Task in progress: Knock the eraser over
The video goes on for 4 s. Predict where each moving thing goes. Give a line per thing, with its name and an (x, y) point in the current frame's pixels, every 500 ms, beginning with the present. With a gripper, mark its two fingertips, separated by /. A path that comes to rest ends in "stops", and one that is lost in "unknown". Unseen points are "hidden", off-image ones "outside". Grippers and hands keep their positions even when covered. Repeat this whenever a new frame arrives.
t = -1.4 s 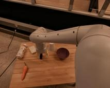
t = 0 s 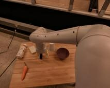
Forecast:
black eraser: (41, 54) (41, 54) (41, 54) (41, 54) (41, 54) (41, 54) (41, 54) (40, 54) (35, 56)
robot's right gripper: (38, 58)/(49, 57) (38, 58)/(49, 57) (38, 58)/(49, 57) (38, 58)/(49, 57) (40, 57)/(51, 56) (45, 53)/(55, 53) (46, 52)/(55, 52) (42, 52)/(51, 52) (34, 50)/(43, 50)

